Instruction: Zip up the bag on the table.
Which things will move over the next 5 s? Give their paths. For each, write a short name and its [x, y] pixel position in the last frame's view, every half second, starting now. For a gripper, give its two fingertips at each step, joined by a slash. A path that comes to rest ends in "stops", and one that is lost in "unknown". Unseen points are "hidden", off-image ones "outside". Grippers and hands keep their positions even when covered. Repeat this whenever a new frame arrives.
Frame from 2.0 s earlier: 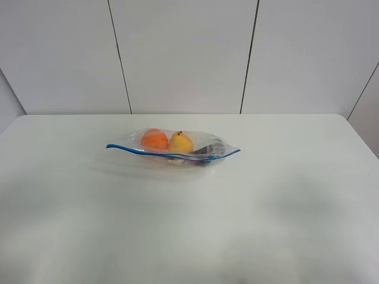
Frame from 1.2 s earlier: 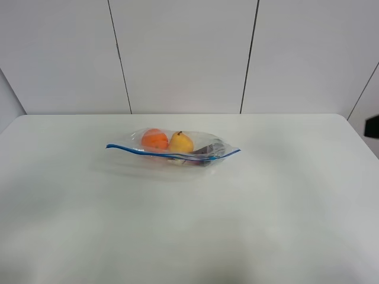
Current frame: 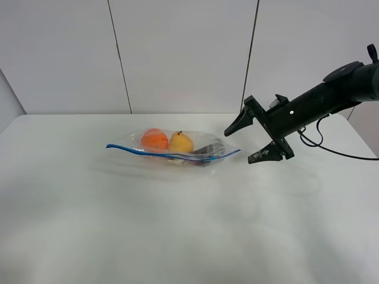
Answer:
left gripper: outside outside outside outside outside outside outside outside outside [42, 107]/[32, 130] [123, 99]/[131, 147]
right gripper: [225, 134]/[248, 162] [219, 144]/[237, 166] [217, 146]/[226, 159] [218, 148]/[225, 158] [220, 150]/[224, 156] [220, 151]/[222, 154] [219, 147]/[220, 150] stops

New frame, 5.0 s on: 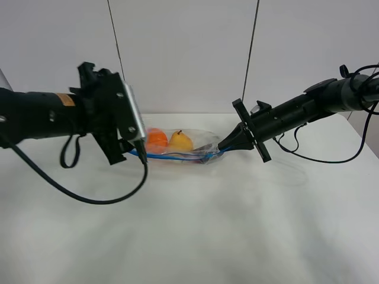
clear zip bag with fruit: [175, 146] [175, 146] [175, 146] [175, 146] [175, 146] [175, 147] [175, 145] [176, 141] [179, 137] [179, 138] [177, 140]
left gripper: [123, 99]/[131, 147] [184, 128]/[197, 169] [198, 131]/[213, 170] [207, 141]/[214, 165] [209, 150]/[212, 161] [209, 154]/[211, 159] [197, 151]/[198, 153] [167, 136]/[168, 138] [136, 120]/[137, 122] [116, 119]/[118, 122] [107, 128]/[113, 132]
right gripper: [219, 147]/[220, 150] [219, 147]/[220, 150] [219, 147]/[220, 150] [219, 147]/[220, 150] [219, 147]/[220, 150] [219, 147]/[220, 150] [217, 145]/[219, 149] [215, 142]/[217, 146] [214, 140]/[216, 143] [214, 142]/[217, 145] [217, 145]/[219, 148]

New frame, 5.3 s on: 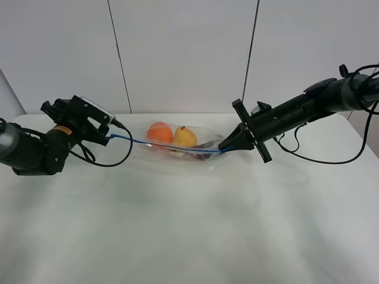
left gripper: [102, 133]/[110, 138] [84, 132]/[100, 125] [60, 140]/[89, 137] [36, 152]/[75, 152] [12, 181]/[53, 180] [0, 235]/[19, 235] [0, 260]/[5, 259] outside outside outside outside
right gripper: [219, 147]/[220, 150] [219, 147]/[220, 150] [219, 147]/[220, 150] [219, 147]/[220, 150] [219, 147]/[220, 150] [219, 147]/[220, 150] [219, 147]/[220, 150] [219, 147]/[220, 150] [218, 147]/[221, 152] [225, 142]/[242, 153] [252, 141]/[284, 153]

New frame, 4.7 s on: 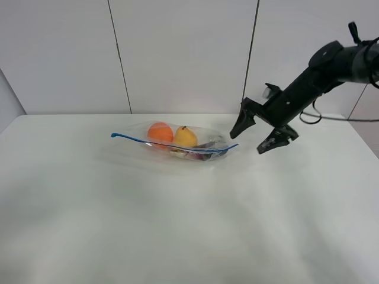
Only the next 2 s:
right gripper: [231, 137]/[259, 153] [269, 145]/[304, 154] [306, 152]/[349, 155] [335, 216]/[378, 218] [361, 241]/[378, 247]

